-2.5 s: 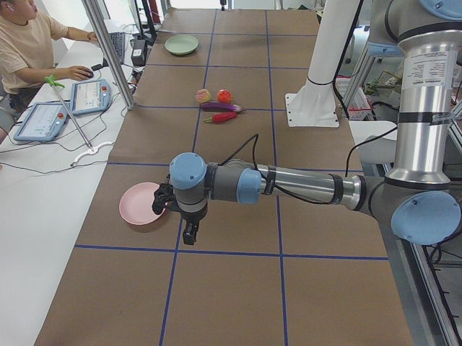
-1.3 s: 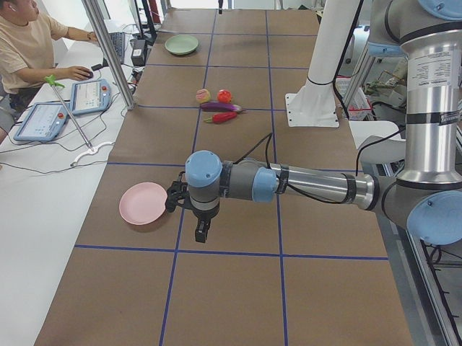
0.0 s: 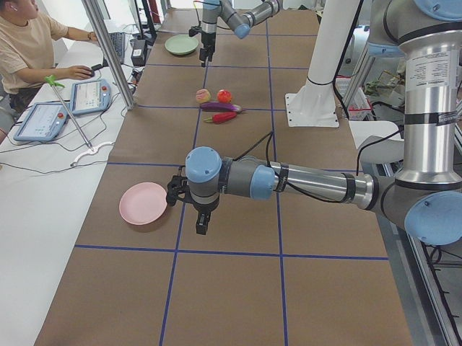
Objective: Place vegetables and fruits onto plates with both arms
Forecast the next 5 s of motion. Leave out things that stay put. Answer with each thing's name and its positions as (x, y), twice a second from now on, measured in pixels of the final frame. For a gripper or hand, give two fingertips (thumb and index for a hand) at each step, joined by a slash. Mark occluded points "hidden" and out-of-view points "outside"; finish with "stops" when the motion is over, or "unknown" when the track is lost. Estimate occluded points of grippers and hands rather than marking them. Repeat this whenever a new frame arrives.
yellow-pink peach: (203, 96) (203, 96) (203, 96) (203, 96) (203, 96) (203, 96) (201, 94) (197, 87) (194, 69) (192, 50) (190, 33)
robot's left gripper: (203, 228)/(210, 203) (201, 208)/(206, 185) (209, 189)/(210, 168) (210, 184)/(211, 163) (210, 183)/(211, 162) (210, 183)/(211, 162) (210, 181)/(211, 160) (210, 169)/(209, 149) (211, 144)/(209, 126) (218, 125)/(215, 109) (218, 117)/(215, 103)
robot's right gripper: (204, 67)/(210, 62) (194, 78)/(202, 73) (193, 89)/(203, 83) (195, 94)/(206, 88) (197, 96)/(208, 90) (199, 98)/(209, 92) (199, 99)/(208, 94) (192, 88)/(201, 84) (182, 59)/(189, 55) (183, 37)/(188, 32) (188, 37)/(192, 31)

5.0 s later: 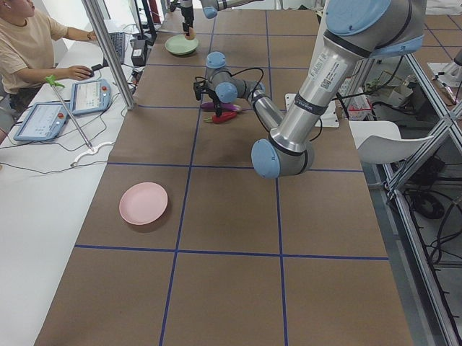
red chili pepper: (222, 118) (222, 118) (222, 118) (218, 120) (206, 129) (184, 149) (147, 185) (142, 201) (140, 214) stops
human hand on the right: (99, 40)/(105, 37) (99, 40)/(105, 37) (99, 40)/(105, 36) (100, 39)/(107, 35) (103, 35)/(111, 32) (105, 34)/(113, 30) (105, 34)/(112, 32) (102, 37)/(109, 34) (100, 40)/(106, 37) stops
robot's left gripper: (218, 117)/(215, 103) (218, 119)/(215, 106) (220, 122)/(218, 111) (221, 119)/(220, 114) (210, 123)/(210, 118) (183, 153)/(183, 148) (144, 188)/(144, 184) (132, 200)/(132, 190) (131, 198)/(131, 182) (132, 193)/(133, 177) (134, 188)/(134, 173)
robot's right gripper: (188, 36)/(192, 30) (191, 42)/(194, 36) (190, 44)/(193, 36) (188, 42)/(191, 34) (196, 60)/(202, 53) (210, 77)/(216, 71) (219, 83)/(225, 78) (223, 89)/(230, 84) (223, 91)/(231, 87) (221, 94)/(229, 89) (219, 95)/(226, 90)

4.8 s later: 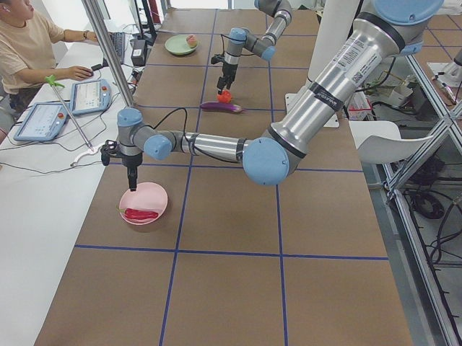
red pomegranate: (224, 97) (224, 97) (224, 95) (213, 83) (203, 70) (194, 55) (185, 39) (183, 36) (178, 39) (174, 42) (175, 44)
robot's left gripper: (133, 190)/(133, 175) (135, 187)/(134, 171) (135, 185)/(135, 169) (136, 178)/(135, 163) (158, 148)/(154, 133) (180, 128)/(176, 114) (193, 123)/(189, 110) (194, 123)/(190, 110) (196, 123)/(191, 110) (197, 119)/(193, 105) (209, 112)/(205, 100)
robot's right gripper: (220, 95)/(227, 90) (219, 97)/(226, 93) (219, 99)/(226, 95) (219, 96)/(225, 92) (201, 73)/(210, 72) (185, 53)/(195, 53) (180, 41)/(188, 38) (178, 39)/(186, 34) (174, 38)/(182, 34) (175, 39)/(183, 33) (175, 34)/(182, 28)

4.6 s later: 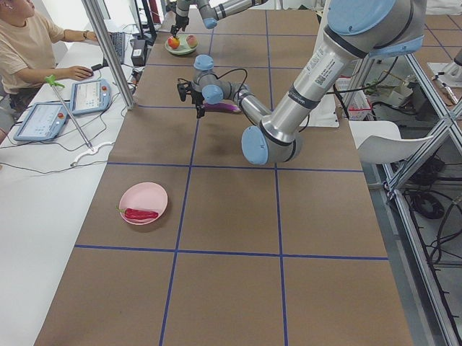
purple eggplant: (221, 107) (221, 107) (221, 107) (221, 107) (221, 107) (220, 107) (213, 107) (190, 124) (158, 163) (144, 183) (144, 187)
robot's left gripper: (199, 118)/(194, 105) (211, 112)/(207, 99) (223, 112)/(219, 100) (228, 110)/(226, 98) (224, 110)/(224, 100) (224, 112)/(225, 105) (219, 109)/(220, 104) (193, 129)/(195, 125) (159, 170)/(162, 165) (143, 196)/(145, 189) (139, 194)/(146, 179)
robot's right gripper: (175, 38)/(183, 32) (175, 33)/(183, 28) (181, 34)/(188, 30) (185, 37)/(192, 33) (186, 38)/(193, 34) (187, 39)/(193, 35) (189, 40)/(195, 36) (200, 37)/(206, 33) (209, 34)/(213, 30) stops

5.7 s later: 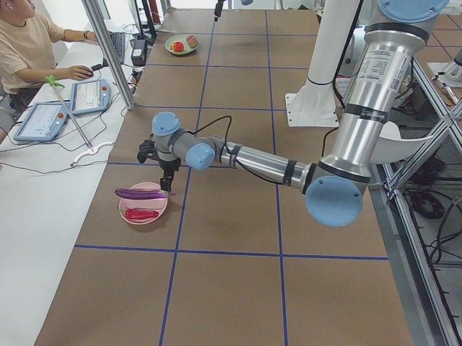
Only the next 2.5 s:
robot's left gripper: (170, 190)/(177, 172) (200, 201)/(206, 180) (223, 210)/(227, 188) (225, 216)/(231, 194) (221, 214)/(227, 192) (221, 215)/(226, 193)
robot's right gripper: (216, 22)/(219, 18) (227, 15)/(229, 11) (234, 14)/(235, 9) (233, 13)/(233, 7) (231, 5)/outside (232, 3)/outside

